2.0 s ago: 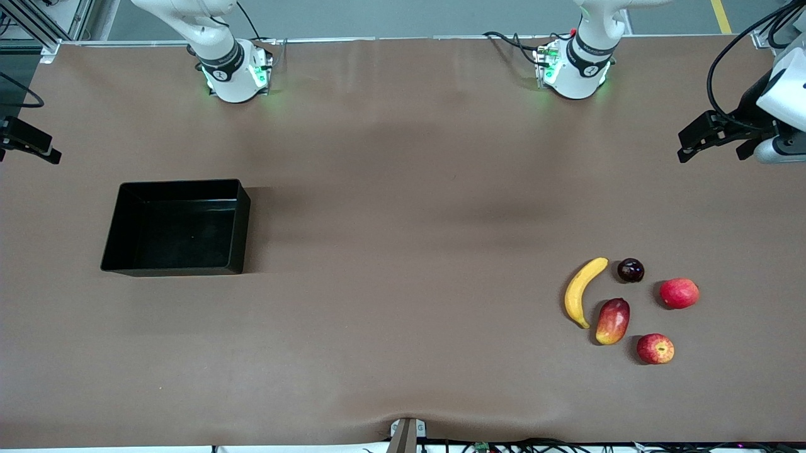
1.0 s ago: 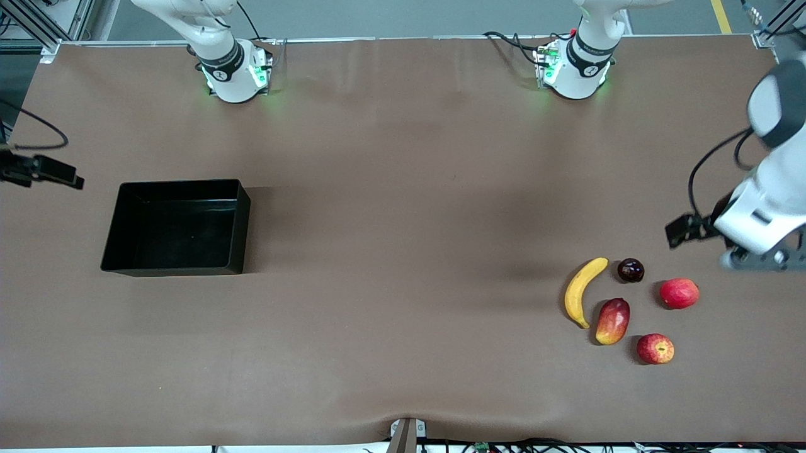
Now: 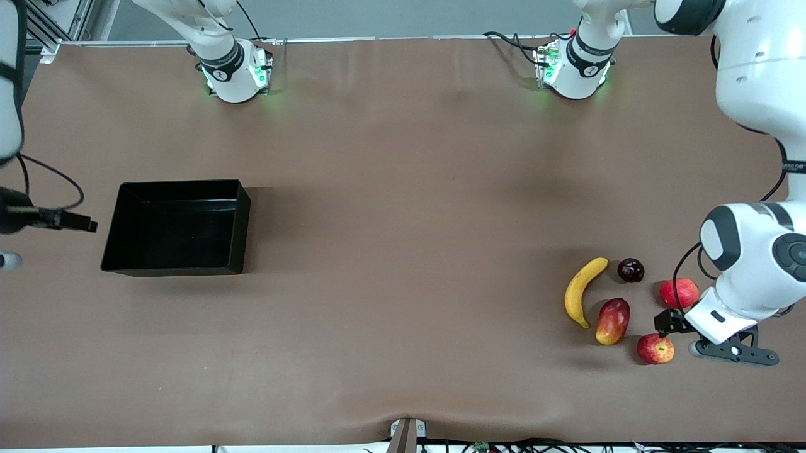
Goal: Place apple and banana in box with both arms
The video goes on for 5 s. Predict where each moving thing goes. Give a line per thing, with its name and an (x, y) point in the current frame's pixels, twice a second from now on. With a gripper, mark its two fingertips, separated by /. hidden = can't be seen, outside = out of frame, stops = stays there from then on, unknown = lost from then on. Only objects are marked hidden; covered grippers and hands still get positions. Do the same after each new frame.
black box: (176, 228) (176, 228) (176, 228) (176, 228) (180, 229) (201, 220) (265, 203) (353, 205) (404, 217) (417, 222) (419, 223)
red-yellow apple: (655, 349) (655, 349) (655, 349) (655, 349) (655, 349) (655, 349) (655, 350) (658, 354) (663, 352) (648, 330) (608, 291)
robot's left gripper: (662, 336)/(706, 342) (653, 345)/(696, 353) (649, 345)/(690, 353) (643, 341)/(680, 352) (641, 338)/(678, 351) (640, 339)/(671, 349) (642, 340)/(669, 349) (644, 345)/(672, 354) (652, 346)/(683, 356) (637, 321)/(667, 330) (596, 282)/(625, 288)
robot's right gripper: (52, 224)/(94, 228) (63, 238)/(99, 242) (82, 236)/(114, 238) (107, 231)/(119, 232) (113, 229)/(115, 229) (128, 224)/(129, 223) (195, 212)/(197, 212) (286, 208)/(288, 208) (343, 219)/(345, 219) (345, 223)/(359, 224) (278, 219)/(314, 220)

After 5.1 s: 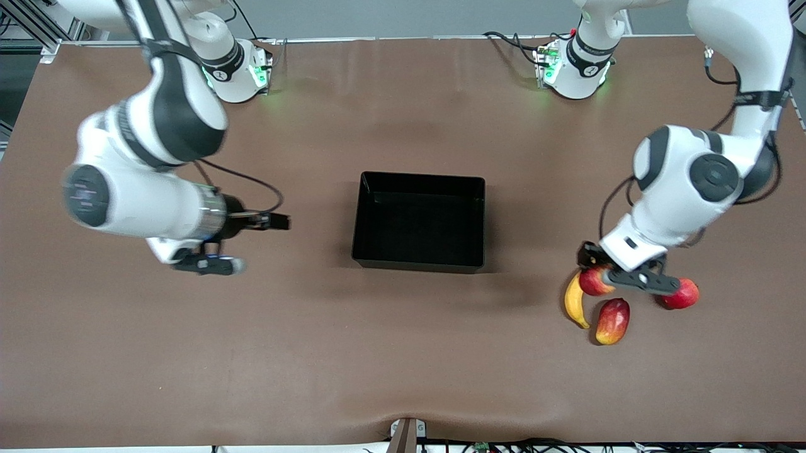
red-yellow apple: (597, 281) (536, 244) (493, 221) (468, 213) (459, 219) (450, 215) stops
robot's left gripper: (584, 272)/(612, 277) (521, 237)/(548, 238) (471, 207)/(497, 206) (452, 208)/(477, 207) (444, 214)/(468, 212) (435, 206)/(459, 205) (435, 205)/(458, 205) (431, 205)/(461, 205) (431, 213)/(465, 212) (447, 220)/(485, 218) (510, 249)/(551, 253)
robot's right gripper: (251, 222)/(289, 224) (164, 226)/(205, 234) (66, 212)/(108, 229) (86, 181)/(124, 194) (54, 176)/(93, 188) (33, 174)/(77, 183) (30, 172)/(79, 175) (31, 165)/(80, 168) (19, 166)/(70, 169) stops

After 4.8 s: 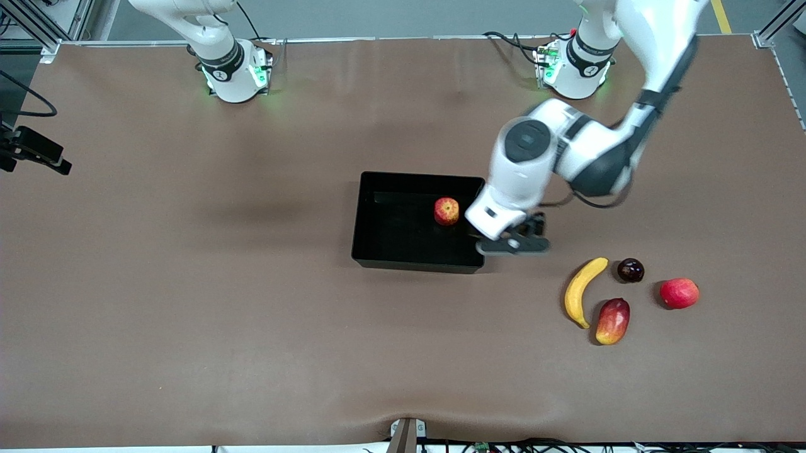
yellow banana: (582, 291) (582, 291) (582, 291) (582, 291) (581, 291) (562, 285) (514, 263) (467, 241) (441, 231) (417, 223) (404, 220)
robot's left gripper: (484, 239)/(523, 240) (547, 259)/(585, 270) (561, 273)/(592, 287) (563, 280)/(589, 294) (568, 285)/(580, 292) (562, 281)/(574, 288) (521, 263)/(534, 269) (451, 235)/(465, 239) (408, 219)/(422, 221) (393, 218)/(406, 220) (387, 219)/(400, 221)

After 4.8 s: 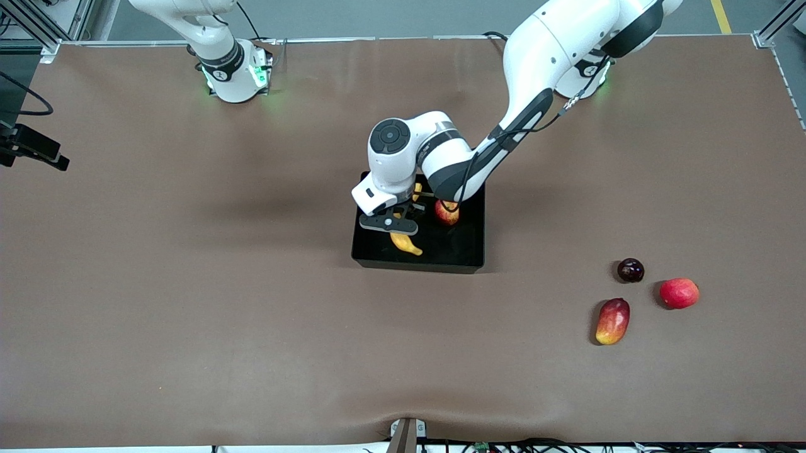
robot's left gripper: (390, 219)/(403, 221) (389, 219)/(401, 221) (387, 223)/(399, 225) (383, 226)/(407, 230) (385, 236)/(421, 239) (443, 237)/(487, 234) (533, 242)/(581, 230) (573, 218)/(626, 208) (626, 183)/(682, 182) (651, 150)/(705, 150) (660, 139)/(714, 139)

